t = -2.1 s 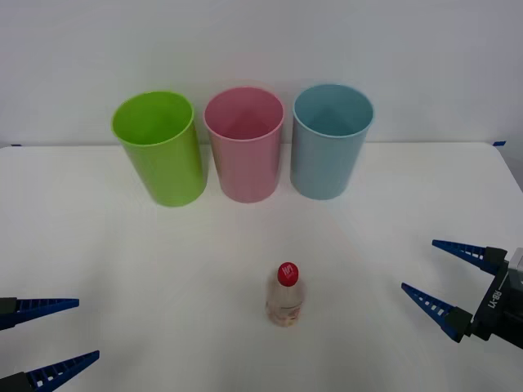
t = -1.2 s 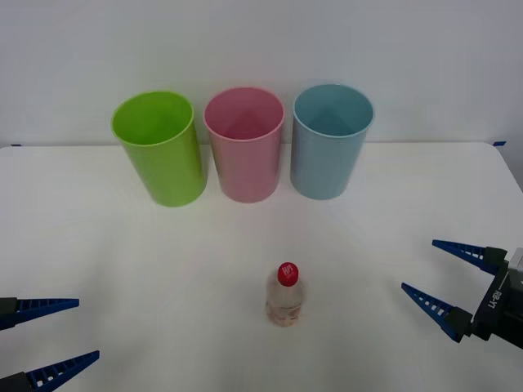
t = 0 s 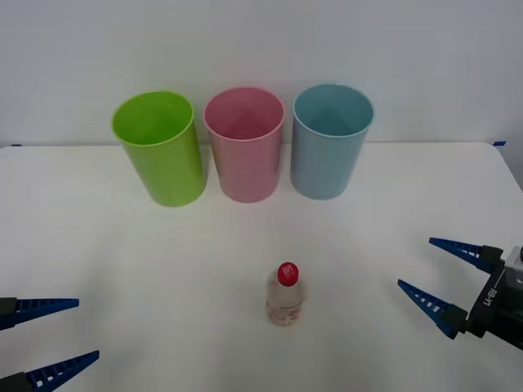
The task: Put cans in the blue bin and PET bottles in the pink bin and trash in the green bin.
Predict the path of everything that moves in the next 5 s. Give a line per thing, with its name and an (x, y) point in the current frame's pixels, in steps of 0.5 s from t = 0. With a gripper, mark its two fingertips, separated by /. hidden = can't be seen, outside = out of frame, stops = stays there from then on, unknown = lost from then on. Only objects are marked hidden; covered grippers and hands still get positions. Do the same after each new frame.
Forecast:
robot's right gripper: (403, 280)/(432, 241) (402, 275)/(431, 236) (394, 284)/(419, 240) (380, 298)/(401, 249) (356, 312)/(372, 258) (347, 325)/(361, 271) (332, 331)/(347, 278) (315, 336)/(331, 282) (303, 340)/(320, 286) (294, 337)/(313, 284) (287, 337)/(306, 284)

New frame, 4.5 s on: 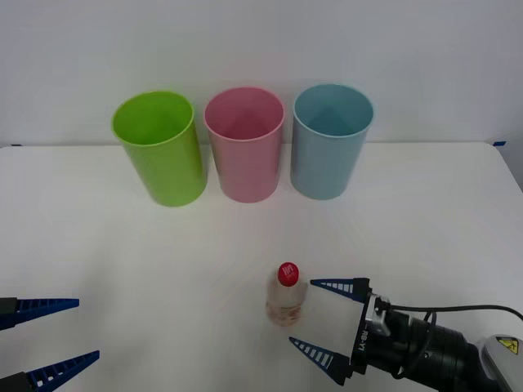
clear PET bottle with red cap: (285, 297) (280, 298) (275, 298) (270, 298) stops
robot's right gripper: (293, 337)/(313, 284) (287, 337)/(306, 284) (288, 323)/(299, 293) (293, 307)/(293, 306) (293, 306)/(293, 306) (294, 305)/(294, 305) (293, 314)/(299, 300) (285, 335)/(305, 282) (286, 335)/(305, 282) (273, 332)/(293, 279) (257, 327)/(279, 275)

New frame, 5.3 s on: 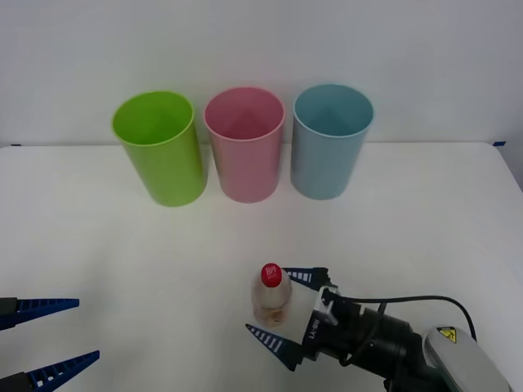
clear PET bottle with red cap: (270, 298) (270, 298) (270, 298) (270, 299) (270, 299) (275, 285) (283, 262) (291, 240) (286, 195) (274, 140) (261, 93)
robot's right gripper: (249, 324)/(273, 273) (245, 320)/(269, 269) (246, 317)/(268, 271) (255, 299)/(260, 288) (254, 299)/(259, 289) (254, 298)/(259, 287) (257, 276)/(262, 265) (271, 247)/(277, 235) (254, 192)/(262, 181) (239, 129)/(248, 121) (242, 91)/(252, 84)

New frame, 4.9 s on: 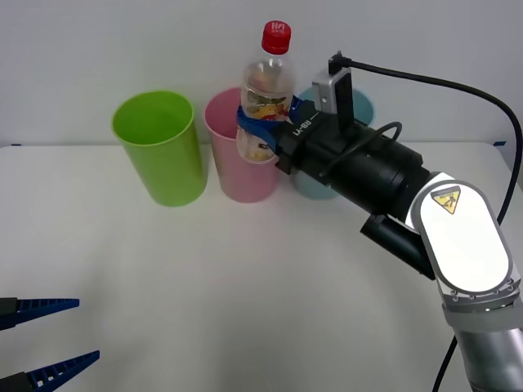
clear PET bottle with red cap: (266, 99) (249, 78) (238, 63) (244, 67) (248, 86) (253, 105) (255, 124) (250, 144) (244, 154) (240, 148) (240, 146)
robot's right gripper: (244, 102)/(253, 94) (232, 65)/(241, 60) (218, 61)/(228, 56) (228, 65)/(237, 61) (232, 65)/(241, 61) (227, 66)/(255, 53) (218, 69)/(264, 49) (217, 66)/(264, 47) (244, 33)/(289, 14) (316, 97)/(350, 67) (357, 192)/(383, 148)

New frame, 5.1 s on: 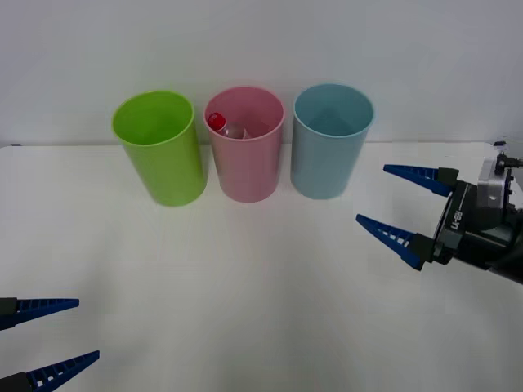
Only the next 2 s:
robot's right gripper: (361, 216)/(386, 171) (378, 299)/(397, 248) (390, 343)/(404, 287) (397, 342)/(413, 286) (401, 335)/(420, 282)

